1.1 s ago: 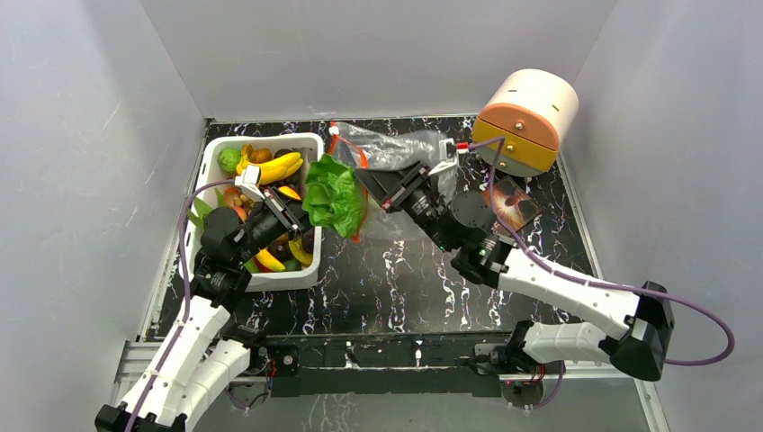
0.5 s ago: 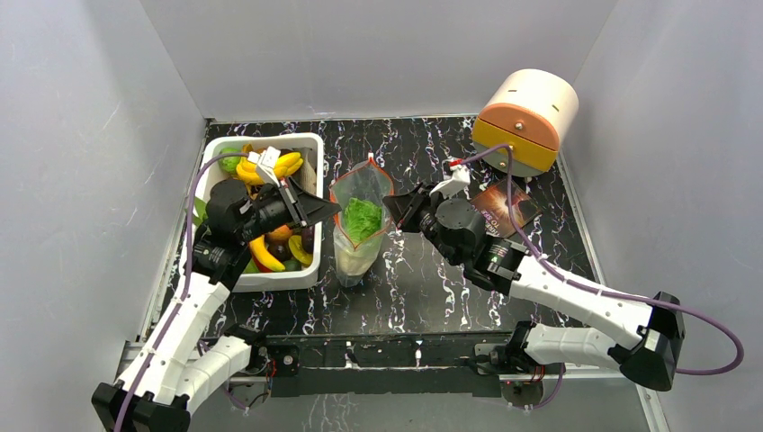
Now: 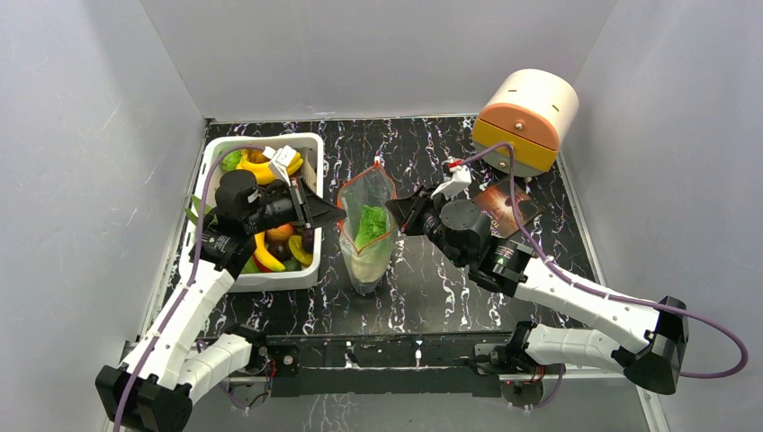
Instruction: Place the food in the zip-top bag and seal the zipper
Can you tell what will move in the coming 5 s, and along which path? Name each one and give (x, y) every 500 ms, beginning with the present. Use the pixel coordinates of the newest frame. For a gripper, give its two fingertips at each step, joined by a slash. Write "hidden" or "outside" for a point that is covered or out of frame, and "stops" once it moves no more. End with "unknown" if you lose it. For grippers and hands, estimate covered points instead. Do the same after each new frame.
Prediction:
green lettuce head: (370, 242) (396, 251) (406, 258) (413, 262) (407, 264) (408, 267) (409, 270) (409, 272) (408, 273) (407, 271) (404, 266)
clear zip-top bag with orange zipper: (367, 227) (384, 237) (394, 243) (403, 247) (397, 250) (397, 252) (399, 255) (399, 257) (399, 258) (397, 255) (393, 248)
yellow-orange bell pepper: hidden hidden hidden (287, 206) (288, 206) (289, 206) (290, 206) (291, 202) (295, 195) (311, 195) (345, 209)
robot's left gripper: (345, 213)/(346, 213) (334, 209)/(346, 211) (289, 193)/(318, 187) (271, 198)/(303, 189) (268, 203)/(296, 189) (273, 208)/(298, 195) (277, 208)/(298, 198) (277, 203)/(297, 194) (283, 196)/(304, 189) (311, 195)/(328, 193) (357, 214)/(368, 216)
robot's right gripper: (389, 201)/(389, 201) (400, 208)/(400, 208) (420, 216)/(420, 216) (423, 220)/(423, 220) (419, 223)/(419, 223) (418, 225)/(418, 225) (418, 227)/(418, 227) (419, 230)/(419, 230) (417, 229)/(417, 229) (416, 225)/(416, 225) (407, 216)/(407, 216)

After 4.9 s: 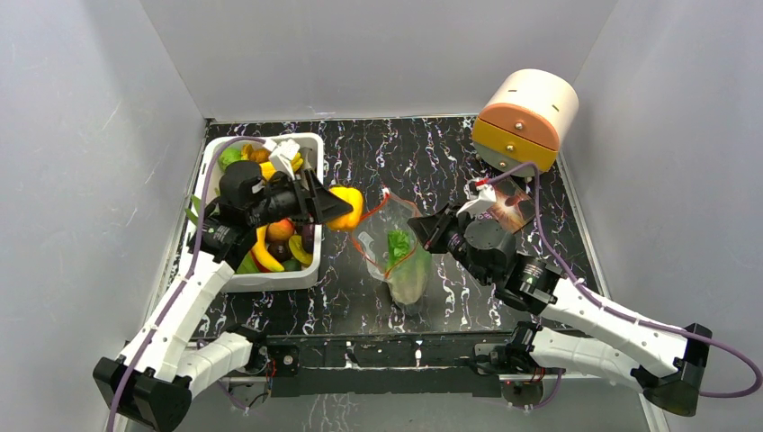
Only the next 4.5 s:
green lettuce head: (404, 266) (404, 266) (404, 265) (405, 263) (408, 251) (408, 250) (405, 249) (390, 249) (383, 247) (381, 246)
clear zip-top bag with orange zipper: (393, 248) (393, 248) (393, 248) (392, 247) (393, 244) (394, 244) (391, 242) (388, 240) (384, 239) (380, 240)
yellow-orange bell pepper: (343, 208) (358, 217) (374, 226) (386, 237) (393, 263) (396, 263) (391, 262) (384, 267) (379, 269) (377, 268)
robot's left gripper: (338, 207)/(351, 207) (369, 221)/(381, 224) (380, 231)/(394, 235) (377, 230)/(394, 235) (370, 223)/(389, 229) (348, 216)/(371, 222) (364, 224)/(364, 224) (375, 219)/(375, 219) (345, 207)/(373, 212) (311, 193)/(346, 194)

